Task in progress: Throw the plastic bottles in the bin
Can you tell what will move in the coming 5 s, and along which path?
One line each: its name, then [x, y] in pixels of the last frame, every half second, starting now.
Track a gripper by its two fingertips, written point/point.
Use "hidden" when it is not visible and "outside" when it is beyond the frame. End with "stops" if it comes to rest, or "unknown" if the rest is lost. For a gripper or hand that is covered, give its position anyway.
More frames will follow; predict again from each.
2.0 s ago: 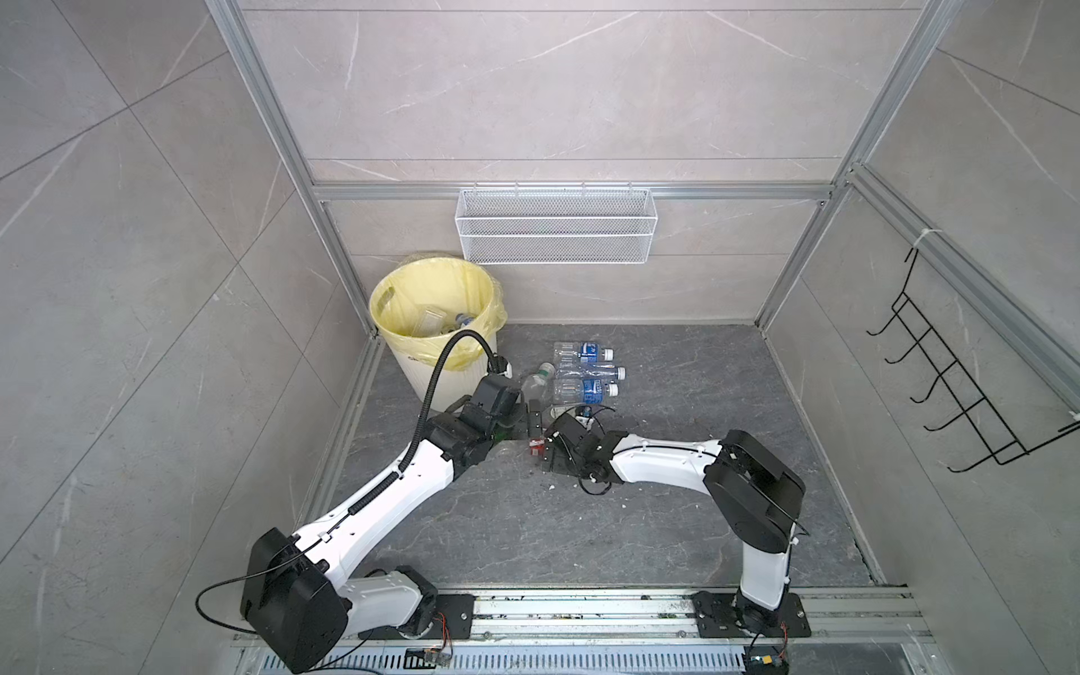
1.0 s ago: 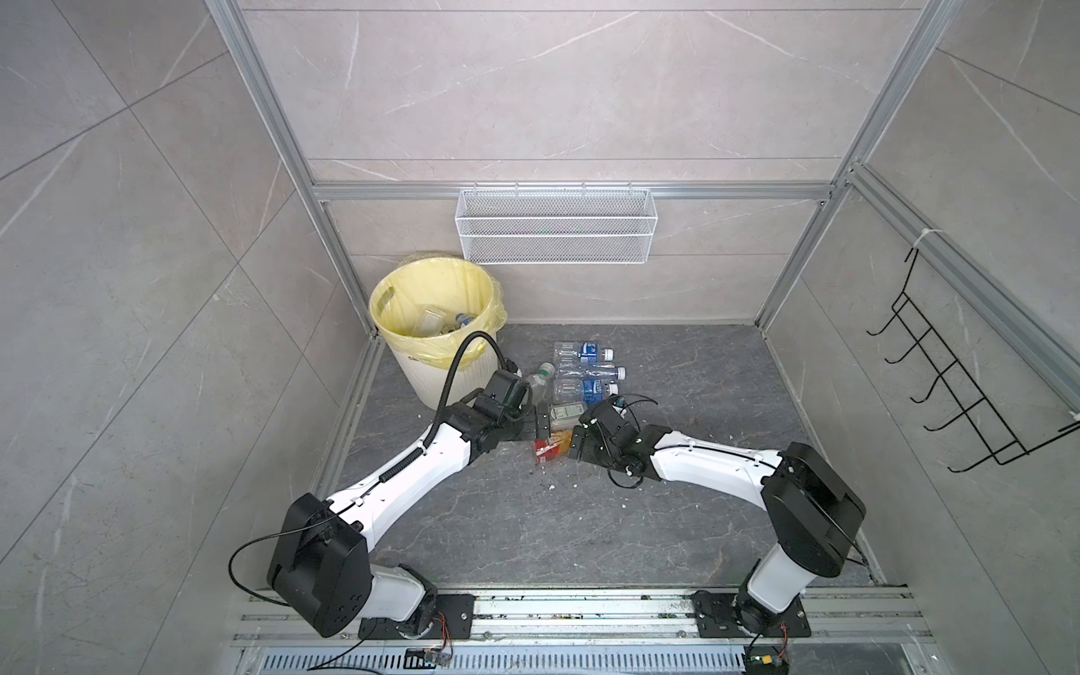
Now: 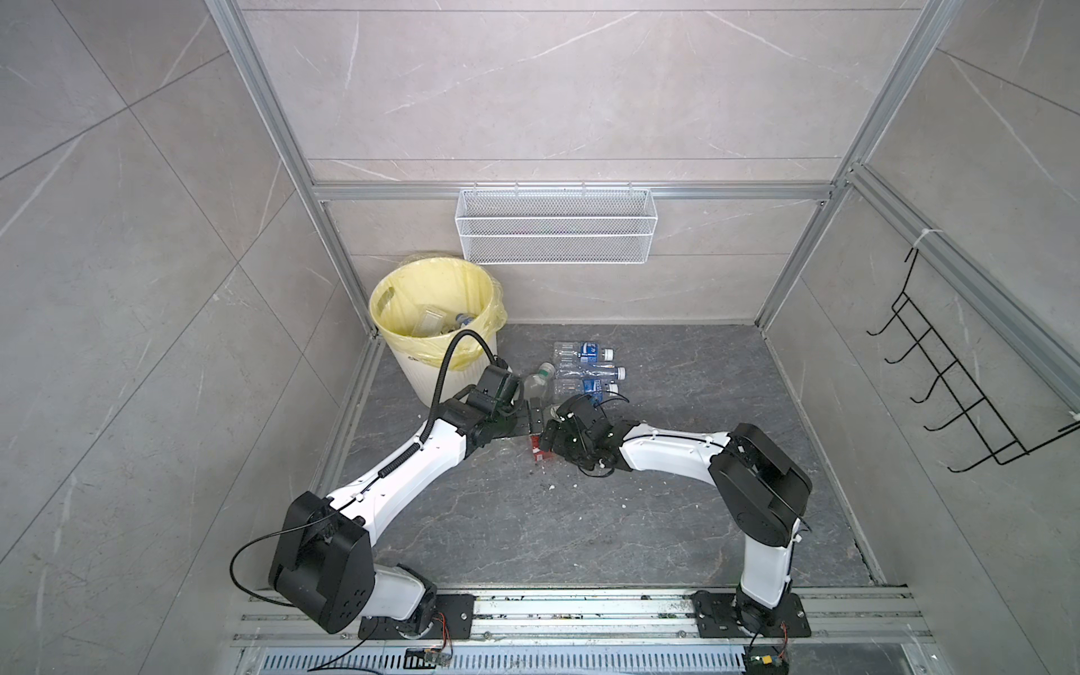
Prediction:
red-label bottle: [555, 442] [566, 441] [569, 440] [570, 441] [570, 442] hidden hidden hidden hidden [578, 432] [563, 427]
right gripper: [542, 447]/[552, 422] [561, 452]/[567, 423] [561, 446]/[569, 419] [556, 445]/[565, 419] [552, 449]/[561, 423] [555, 456]/[562, 429] [558, 463]/[564, 435] [564, 470]/[568, 441] [576, 478]/[576, 449] [576, 478]/[570, 452] [565, 474]/[552, 451]

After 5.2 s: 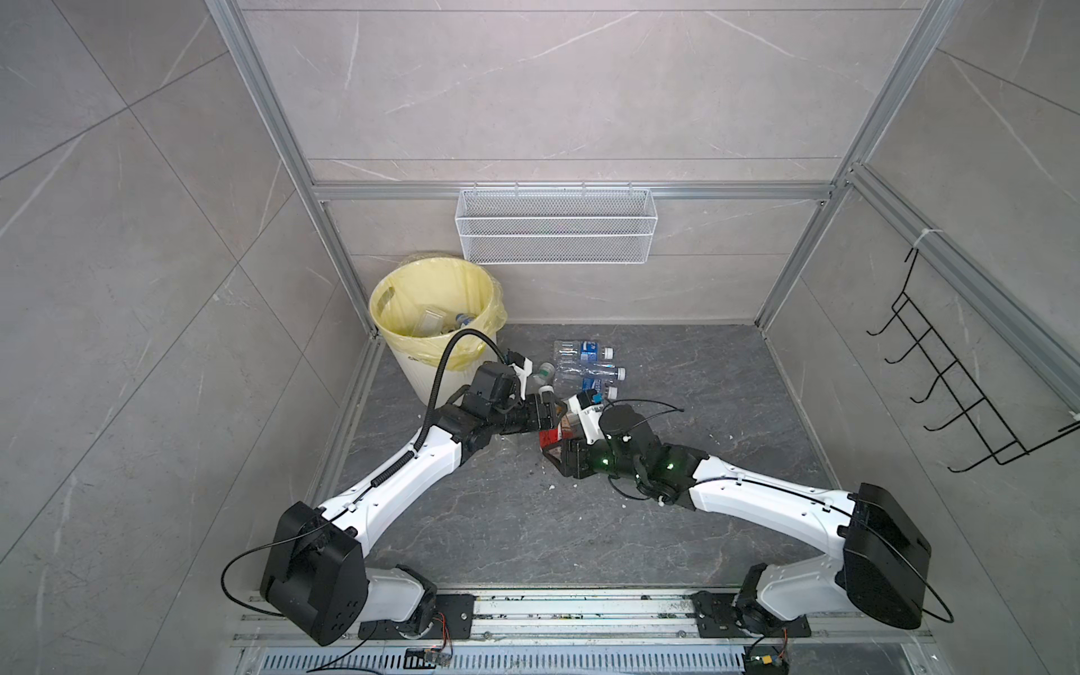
red-label bottle: [557, 425] [553, 425] [537, 410] [513, 342] [456, 327] hidden hidden hidden hidden hidden hidden
left gripper: [562, 405]/[560, 424] [561, 405]/[559, 422] [544, 391]/[544, 410] [522, 322]/[521, 348] [467, 271]/[478, 300] [462, 279]/[473, 308] [501, 365]/[511, 386] [514, 406]/[528, 430] stops
right gripper: [560, 472]/[545, 451] [556, 475]/[540, 453] [560, 474]/[541, 445] [553, 434]/[535, 400] [541, 422]/[523, 388] [542, 429]/[529, 396] [559, 426]/[555, 396] [558, 418]/[560, 391] [551, 421]/[555, 394] [545, 450]/[544, 422] [553, 451]/[544, 422]

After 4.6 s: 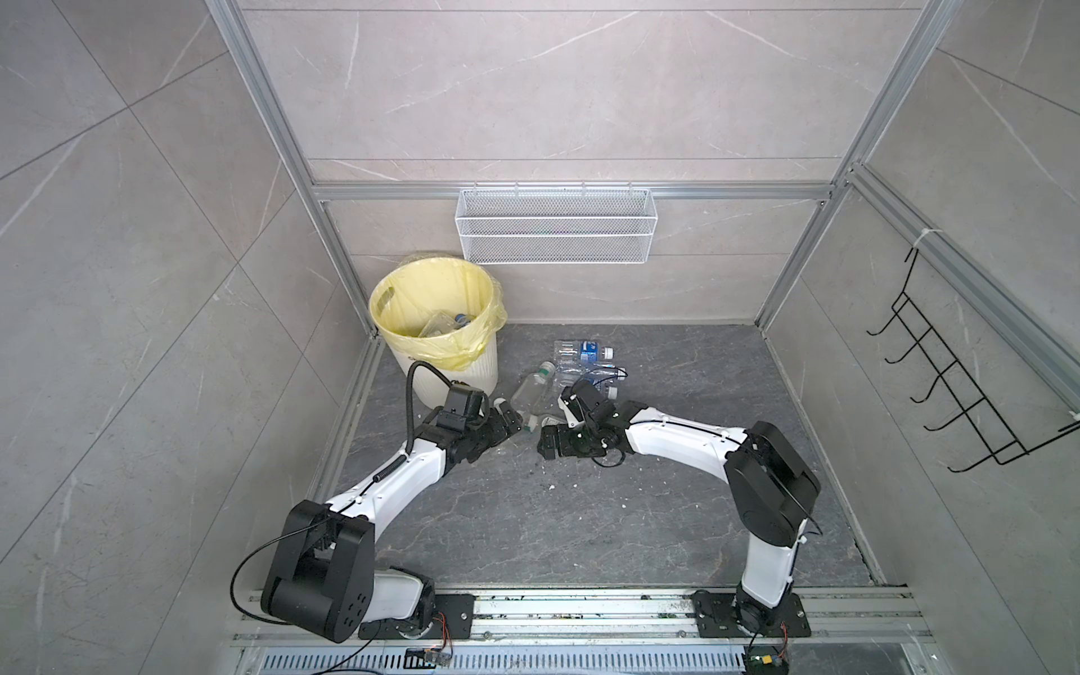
white-label bottle: [555, 422] [555, 424] [554, 426] [555, 422] [555, 413] [550, 411] [545, 413] [536, 394] [509, 340] [468, 300] [441, 319]
left gripper: [508, 405]/[521, 427] [508, 405]/[523, 427] [506, 405]/[521, 427] [511, 404]/[525, 425] [521, 398]/[534, 418] [527, 382]/[539, 403] [530, 380]/[543, 400] [527, 358]/[535, 382] [508, 302]/[513, 331] [477, 249]/[484, 283] [466, 251]/[475, 287]
right gripper: [543, 457]/[542, 429] [555, 449]/[545, 420] [554, 457]/[542, 430] [564, 464]/[551, 440] [570, 461]/[556, 439] [568, 461]/[550, 441] [563, 464]/[545, 444] [560, 456]/[540, 431] [548, 432]/[526, 399] [531, 413]/[509, 379] [528, 424]/[509, 393]

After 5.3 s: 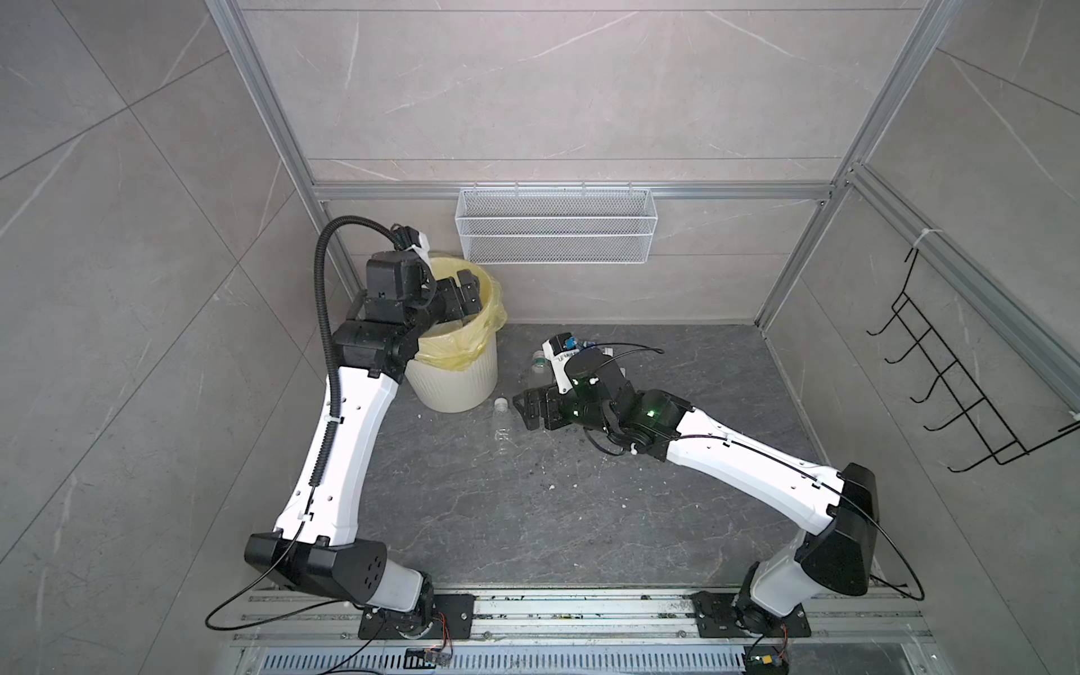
small clear bottle: [503, 425] [503, 425] hidden hidden hidden [513, 419] [511, 418] [511, 418] [507, 406] [484, 357] [459, 330]
left gripper: [471, 272]/[481, 307] [481, 359]/[494, 388] [466, 401]/[482, 422] [462, 399]/[478, 420] [474, 397]/[492, 417] [488, 395]/[504, 414] [496, 394]/[508, 412] [499, 396]/[509, 411] [498, 382]/[507, 400] [482, 333]/[487, 358] [466, 293]/[472, 323]
right gripper: [530, 429]/[513, 398] [510, 459]/[503, 429] [485, 458]/[483, 429] [491, 462]/[490, 433] [509, 467]/[500, 443] [520, 472]/[505, 450] [520, 472]/[503, 451] [520, 472]/[503, 450] [525, 467]/[504, 442] [530, 452]/[508, 421] [533, 445]/[512, 411]

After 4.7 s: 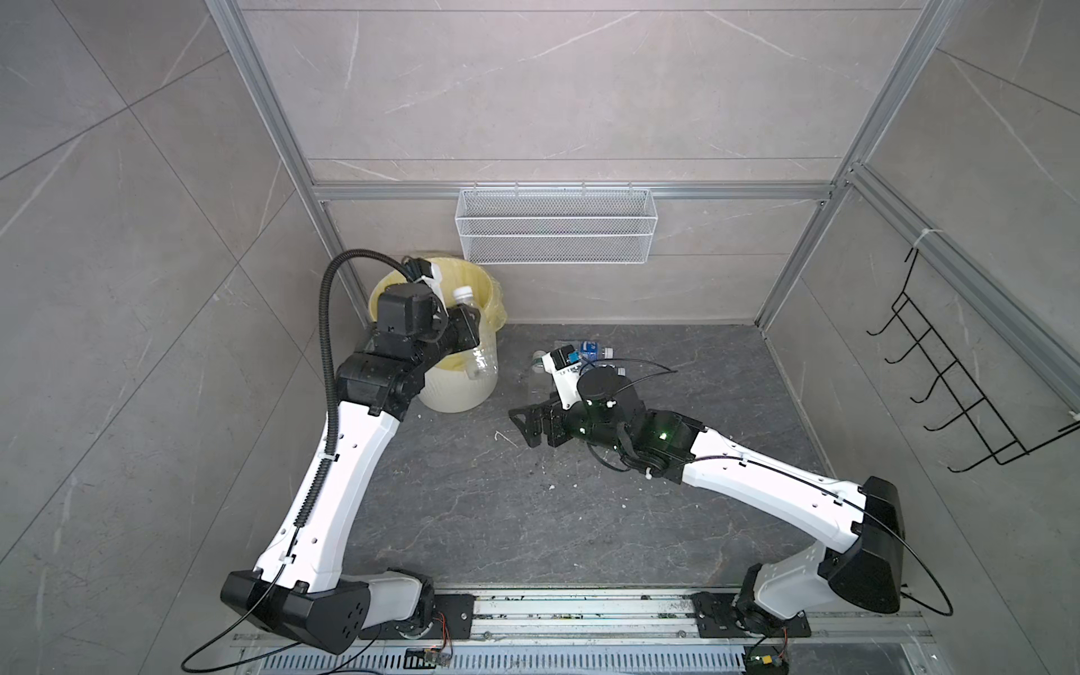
small clear bottle: [472, 334] [452, 328] [432, 322] hidden [437, 321] stops
blue-label bottle: hidden hidden hidden [584, 390] [584, 390] [584, 390] [579, 396] [571, 408] [572, 408] [573, 409] [568, 417]
left gripper: [474, 310]/[478, 339] [462, 284]/[470, 315] [449, 258]/[462, 290] [512, 309]/[518, 339] [551, 359]/[550, 386] [556, 380]/[554, 405] stops
right gripper: [532, 445]/[510, 412] [534, 445]/[513, 411] [537, 445]/[516, 410] [580, 411]/[575, 377] [589, 384]/[594, 355] [579, 376]/[586, 352] [568, 387]/[574, 363] [559, 409]/[565, 385] [559, 414]/[562, 387] [562, 419]/[564, 394] [563, 431]/[563, 405]

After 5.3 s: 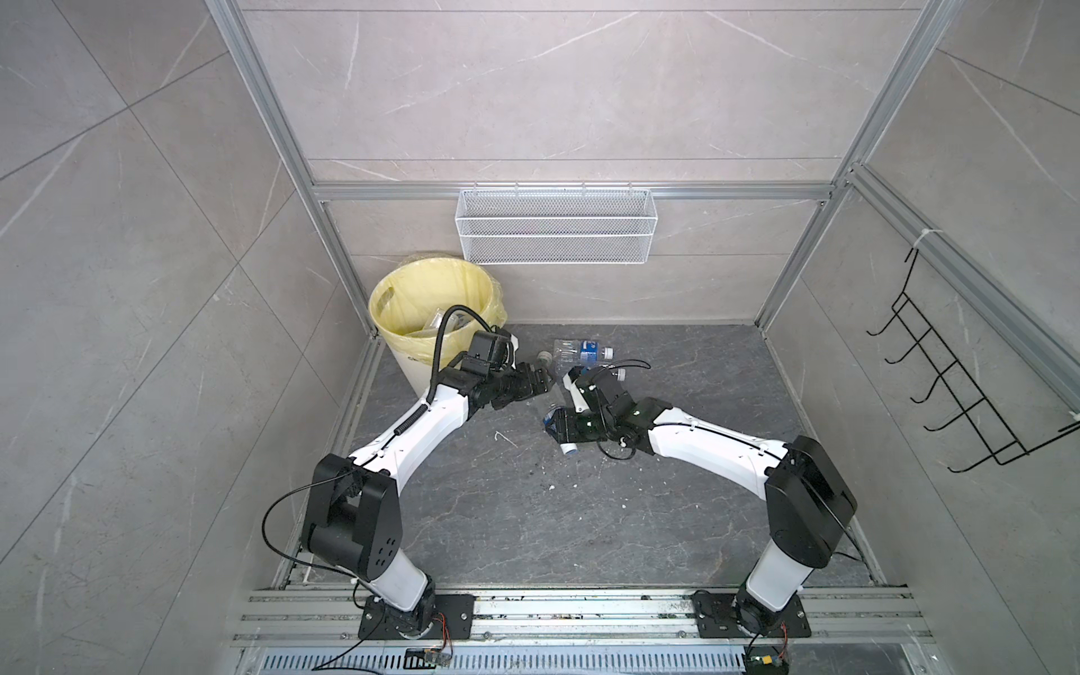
blue-label bottle: [553, 420] [543, 412] [540, 408] [535, 404] [525, 386] [480, 321] [436, 296] [454, 312] hidden hidden [459, 316]
left gripper: [547, 368]/[553, 390] [538, 366]/[548, 386] [533, 370]/[542, 388] [532, 365]/[540, 385] [525, 349]/[532, 371] [488, 282]/[493, 312] [446, 239]/[458, 274] [450, 251]/[464, 287] [513, 314]/[518, 344] [552, 363]/[551, 387] [564, 381]/[562, 405]
right gripper: [557, 440]/[553, 413] [550, 435]/[548, 408] [549, 433]/[547, 403] [553, 434]/[548, 401] [562, 429]/[545, 400] [544, 420]/[524, 385] [542, 424]/[523, 389] [546, 428]/[532, 394] [576, 420]/[571, 386] [598, 395]/[601, 365] [597, 364]/[604, 339]

